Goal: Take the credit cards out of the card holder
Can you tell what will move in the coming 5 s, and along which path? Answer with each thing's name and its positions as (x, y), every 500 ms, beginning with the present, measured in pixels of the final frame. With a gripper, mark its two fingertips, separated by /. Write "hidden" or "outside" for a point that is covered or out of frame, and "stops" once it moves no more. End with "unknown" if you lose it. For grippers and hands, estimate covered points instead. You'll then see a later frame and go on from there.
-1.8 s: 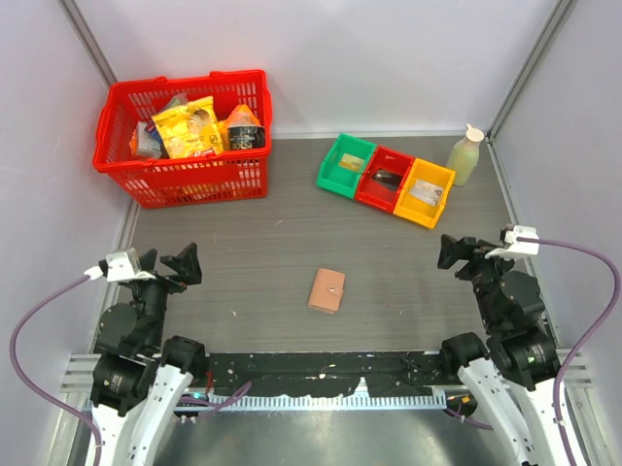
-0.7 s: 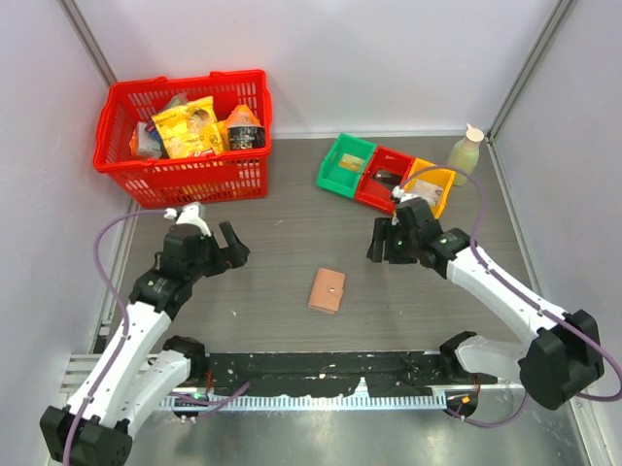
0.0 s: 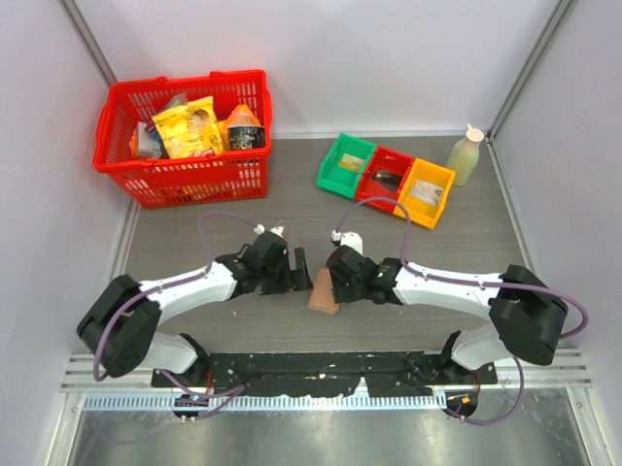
brown leather card holder: (327, 290) (327, 290) (324, 290) (321, 289) (320, 286) (321, 286) (320, 287) (319, 287) (315, 286) stops
robot's left gripper: (284, 289)/(311, 285) (305, 285)/(325, 281) (314, 284)/(317, 283) (306, 285)/(306, 285) (306, 282)/(306, 282) (308, 282)/(308, 282) (307, 283)/(307, 283) (305, 283)/(305, 283) (300, 282)/(300, 282) (301, 281)/(301, 281) (304, 275)/(304, 275)
robot's right gripper: (336, 293)/(347, 290) (332, 294)/(343, 291) (332, 289)/(343, 287) (328, 273)/(340, 268) (324, 278)/(338, 272) (315, 278)/(325, 275) (317, 281)/(325, 278) (321, 278)/(321, 278) (345, 282)/(347, 282) (338, 284)/(346, 284) (345, 282)/(345, 282)

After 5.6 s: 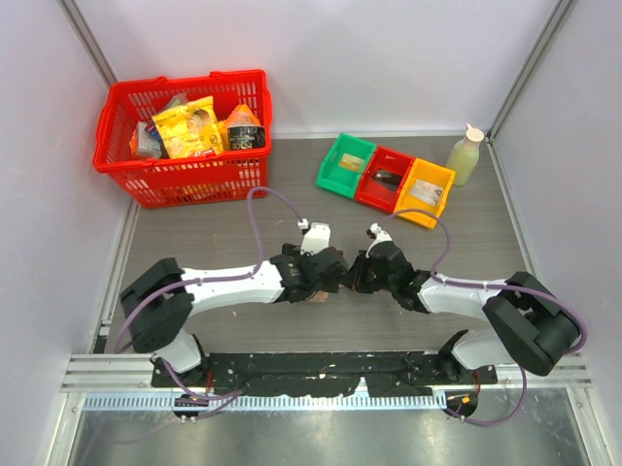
robot's left gripper: (295, 272)/(329, 276) (297, 275)/(329, 284) (298, 277)/(330, 286) (293, 268)/(320, 272) (265, 274)/(279, 274) (271, 281)/(277, 280) (283, 281)/(286, 280) (287, 282)/(289, 281) (279, 282)/(291, 278) (296, 276)/(297, 275) (299, 277)/(299, 276)
robot's right gripper: (342, 281)/(342, 281) (343, 284)/(343, 284) (343, 284)/(343, 284) (343, 284)/(344, 284) (345, 284)/(345, 284) (346, 282)/(347, 282) (335, 259)/(340, 258) (324, 276)/(325, 276) (306, 281)/(307, 280) (306, 277)/(307, 277) (321, 264)/(334, 261)

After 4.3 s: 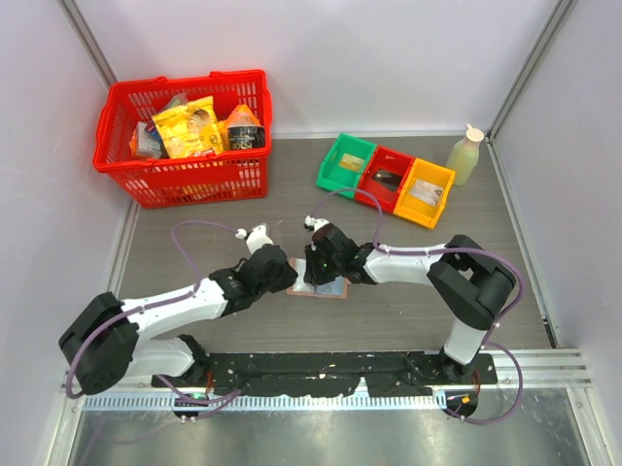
robot's left gripper: (292, 274)/(295, 272) (298, 276)/(299, 276) (299, 276)/(300, 276) (301, 277)/(302, 276) (303, 277)/(303, 277) (303, 277)/(303, 277) (304, 278)/(305, 277) (298, 281)/(299, 281) (286, 282)/(291, 280) stops
robot's right gripper: (306, 279)/(307, 279) (317, 264)/(323, 262) (327, 267)/(344, 263) (328, 273)/(342, 270) (326, 267)/(342, 263) (324, 269)/(338, 266) (316, 271)/(325, 269) (317, 271)/(331, 267) (323, 260)/(340, 255) (325, 266)/(342, 260) (325, 266)/(337, 262)

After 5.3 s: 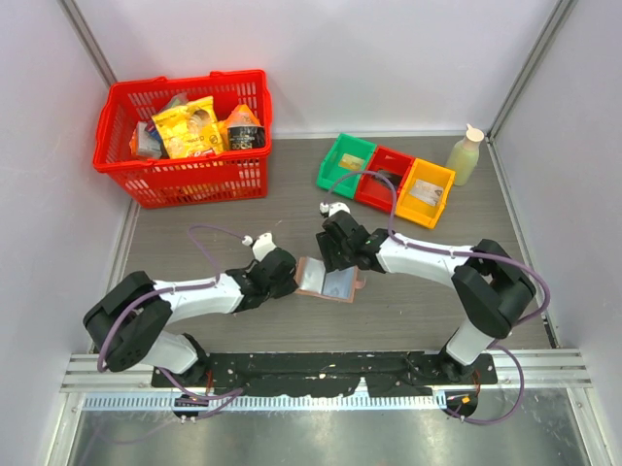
robot's left gripper: (293, 284)/(295, 283) (295, 290)/(296, 290) (295, 291)/(297, 290) (295, 291)/(297, 290) (296, 291)/(297, 291) (296, 291)/(297, 291) (296, 292)/(298, 291) (289, 293)/(294, 290) (281, 287)/(289, 284) (301, 275)/(308, 272) (317, 274)/(324, 270)
robot's right gripper: (326, 263)/(342, 258) (330, 264)/(351, 257) (333, 271)/(349, 264) (331, 272)/(347, 265) (330, 271)/(346, 263) (333, 269)/(340, 266) (324, 274)/(329, 271) (308, 278)/(318, 275) (298, 278)/(314, 274) (311, 261)/(319, 259) (345, 270)/(348, 269)

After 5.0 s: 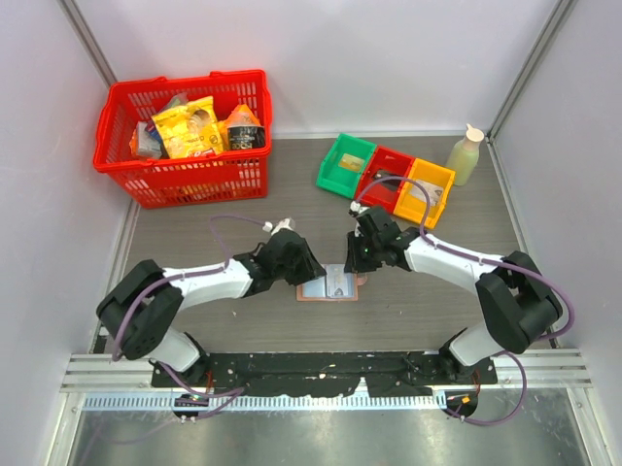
silver VIP credit card: (338, 282) (337, 282) (335, 281) (334, 281) (333, 281) (332, 281) (332, 281) (326, 282) (327, 281) (318, 281) (307, 269)
robot's left gripper: (317, 275)/(325, 272) (320, 279)/(328, 275) (323, 280)/(328, 278) (326, 281)/(327, 280) (324, 280)/(324, 280) (322, 284)/(323, 282) (323, 284)/(323, 284) (318, 287)/(318, 286) (320, 284)/(323, 282) (314, 285)/(314, 285) (299, 271)/(299, 271)
robot's right gripper: (346, 270)/(349, 270) (345, 274)/(346, 273) (342, 274)/(343, 273) (342, 273)/(343, 273) (341, 272)/(343, 272) (342, 272)/(343, 272) (342, 272)/(343, 272) (342, 272)/(344, 272) (342, 272)/(344, 271) (343, 272)/(344, 271) (345, 259)/(361, 260)

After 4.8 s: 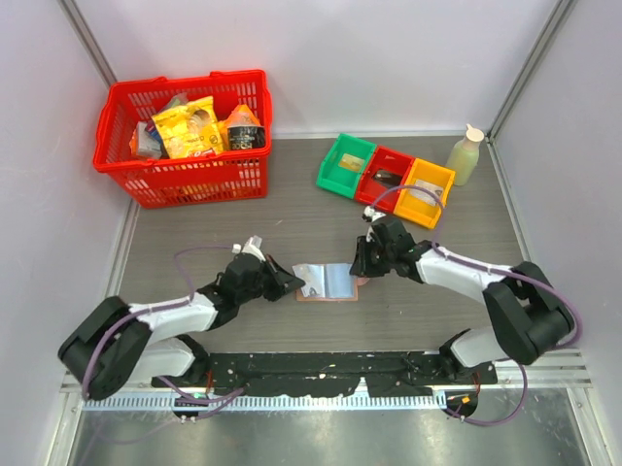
silver VIP credit card: (308, 281) (305, 243) (312, 236) (319, 230) (317, 238) (313, 244) (311, 242) (308, 238) (324, 232) (387, 195) (408, 193)
robot's left gripper: (302, 281)/(302, 281) (302, 247)/(302, 247) (311, 237)/(311, 237) (308, 245)/(315, 238) (288, 232)/(306, 229) (298, 235)/(308, 238) (299, 231)/(299, 231) (295, 226)/(295, 226) (280, 230)/(293, 229) (242, 237)/(271, 231) (236, 254)/(266, 247)
robot's right gripper: (351, 272)/(356, 271) (338, 250)/(351, 254) (321, 244)/(326, 249) (324, 241)/(324, 241) (326, 246)/(326, 246) (322, 256)/(322, 256) (321, 251)/(322, 250) (317, 244)/(318, 243) (331, 237)/(331, 237) (401, 199)/(401, 199) (432, 190)/(432, 190)

